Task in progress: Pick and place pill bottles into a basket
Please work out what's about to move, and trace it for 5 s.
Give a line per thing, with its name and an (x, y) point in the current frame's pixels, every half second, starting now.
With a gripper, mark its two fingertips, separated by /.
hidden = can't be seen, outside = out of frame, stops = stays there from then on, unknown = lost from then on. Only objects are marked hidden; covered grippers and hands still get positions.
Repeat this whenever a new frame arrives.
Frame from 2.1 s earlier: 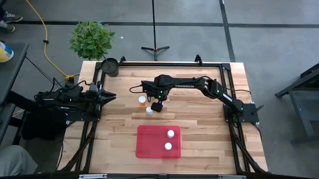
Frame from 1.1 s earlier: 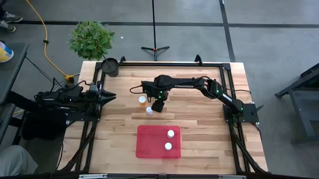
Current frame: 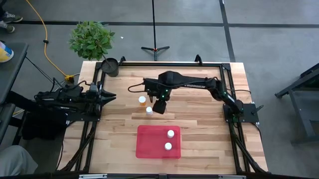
robot's right gripper: (160, 106)/(162, 102) (156, 121)/(158, 117) (155, 133)/(157, 128) (158, 133)/(160, 129) (162, 137)/(163, 132) (160, 135)/(162, 131) (161, 136)/(162, 131) (161, 137)/(162, 133) (161, 138)/(162, 133) (159, 136)/(161, 131) (159, 139)/(160, 133)

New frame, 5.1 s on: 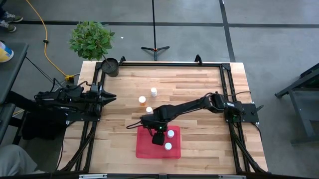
robot's left gripper: (117, 96)/(117, 99) (117, 95)/(117, 99) (117, 95)/(117, 99) (117, 94)/(117, 97) (117, 94)/(117, 97) (117, 93)/(117, 96) (116, 88)/(117, 91) (126, 90)/(127, 93) (132, 93)/(133, 97) (126, 93)/(127, 97) (129, 95)/(130, 100)
robot's right gripper: (159, 139)/(160, 133) (148, 131)/(148, 123) (148, 113)/(148, 106) (161, 91)/(162, 83) (172, 82)/(174, 75) (183, 94)/(184, 88) (191, 111)/(191, 107) (202, 101)/(202, 96) (209, 100)/(210, 95) stops

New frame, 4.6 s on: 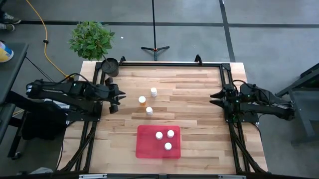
robot's left gripper: (125, 93)/(126, 97) (130, 93)/(131, 99) (133, 92)/(135, 100) (139, 93)/(140, 101) (142, 94)/(143, 102) (142, 92)/(143, 101) (142, 92)/(143, 101) (141, 94)/(143, 102) (141, 95)/(143, 103) (141, 93)/(143, 103) (142, 95)/(144, 105)

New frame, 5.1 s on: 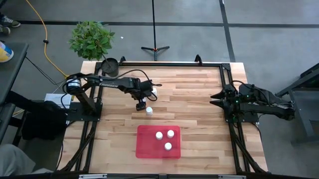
orange pill bottle: (142, 101) hidden hidden hidden hidden (151, 126) (148, 134) (151, 138) (156, 145) stops
robot's left gripper: (142, 95)/(144, 105) (143, 97)/(144, 105) (142, 98)/(143, 105) (143, 100)/(144, 107) (148, 111)/(148, 118) (151, 122)/(150, 130) (147, 130)/(147, 139) (154, 133)/(154, 141) (156, 144)/(156, 152) (160, 139)/(159, 147) (159, 140)/(158, 149)

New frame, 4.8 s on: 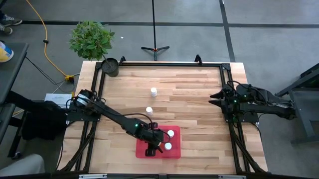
robot's left gripper: (159, 139)/(159, 148) (160, 138)/(159, 150) (164, 134)/(162, 146) (156, 117)/(155, 129) (145, 106)/(144, 117) (136, 92)/(139, 103) (130, 93)/(134, 103) (135, 97)/(138, 107) (140, 99)/(143, 109) (144, 102)/(145, 112) (147, 105)/(148, 115)

